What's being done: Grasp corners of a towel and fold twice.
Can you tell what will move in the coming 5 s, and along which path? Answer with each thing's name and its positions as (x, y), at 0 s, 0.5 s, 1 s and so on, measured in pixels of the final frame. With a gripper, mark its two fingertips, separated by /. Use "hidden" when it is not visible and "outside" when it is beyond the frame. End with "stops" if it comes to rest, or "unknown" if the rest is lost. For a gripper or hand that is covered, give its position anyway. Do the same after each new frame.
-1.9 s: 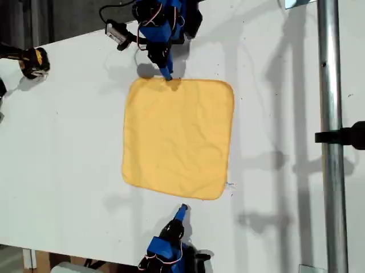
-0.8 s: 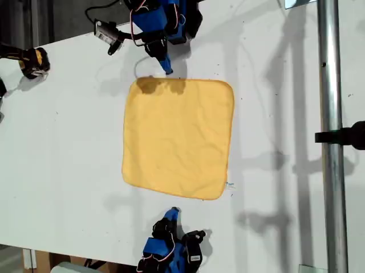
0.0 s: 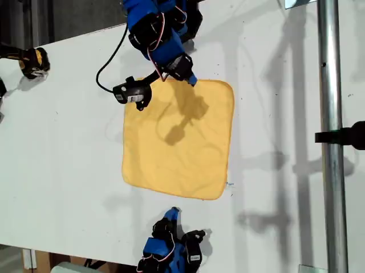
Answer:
robot's left gripper: (179, 210)/(179, 210) (179, 210)/(179, 210) (179, 210)/(179, 210) (179, 210)/(179, 210) (179, 210)/(179, 210) (179, 210)/(179, 210) (179, 210)/(179, 210) (175, 210)/(175, 210) (172, 207)/(172, 207) (182, 205)/(182, 205) (191, 206)/(190, 205)
robot's right gripper: (193, 82)/(193, 82) (197, 79)/(195, 82) (196, 77)/(179, 98) (212, 81)/(196, 99) (213, 84)/(198, 99) (213, 83)/(200, 96) (215, 86)/(214, 87) stops

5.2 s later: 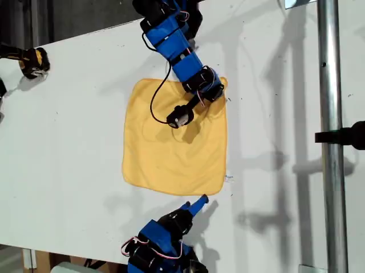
yellow towel: (176, 136) (176, 136) (176, 136) (176, 136) (176, 135) (175, 134) (183, 137) (191, 140) (172, 139) (161, 138) (155, 137)
robot's left gripper: (194, 207)/(185, 192) (202, 199)/(192, 183) (203, 196)/(194, 182) (206, 194)/(197, 182) (210, 192)/(204, 185) (212, 191)/(212, 190) (211, 193)/(211, 193) (218, 204)/(218, 203) (180, 193)/(179, 193) (151, 191)/(151, 191) (138, 188)/(138, 188)
robot's right gripper: (214, 88)/(214, 88) (214, 88)/(214, 88) (214, 87)/(214, 87) (214, 87)/(214, 88) (215, 87)/(215, 87) (214, 85)/(214, 85) (213, 87)/(213, 88) (224, 93)/(224, 93) (179, 96)/(179, 96) (142, 88)/(142, 88) (127, 86)/(127, 87)

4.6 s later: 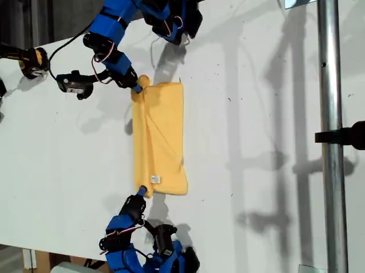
robot's left gripper: (147, 190)/(147, 190) (137, 188)/(137, 188) (145, 191)/(145, 191) (161, 189)/(161, 189) (169, 189)/(168, 189) (170, 188)/(170, 188) (175, 200)/(166, 196) (170, 206)/(160, 202) (175, 207)/(165, 204) stops
robot's right gripper: (138, 88)/(138, 88) (123, 85)/(123, 85) (134, 86)/(134, 87) (152, 87)/(152, 87) (162, 86)/(161, 86) (168, 83)/(168, 83) (166, 73)/(153, 80) (156, 66)/(141, 68) (165, 66)/(147, 65) (163, 76)/(146, 76) (165, 91)/(148, 90)

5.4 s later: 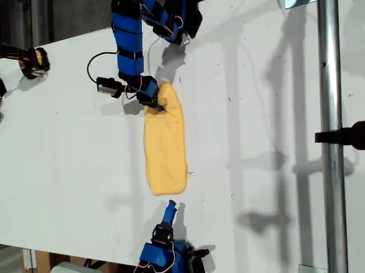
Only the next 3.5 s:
yellow towel: (165, 140) (167, 123) (170, 113) (169, 124) (170, 129) (170, 135) (171, 140) (171, 140)
robot's left gripper: (177, 208)/(168, 204) (178, 208)/(169, 205) (178, 208)/(169, 205) (179, 208)/(170, 205) (179, 208)/(170, 205) (179, 208)/(170, 205) (180, 208)/(171, 205) (183, 205)/(175, 203)
robot's right gripper: (162, 103)/(157, 102) (164, 76)/(164, 76) (164, 86)/(164, 86) (161, 118)/(160, 118) (167, 133)/(167, 133) (151, 150)/(130, 156) (141, 117)/(139, 118) (171, 75)/(171, 75)

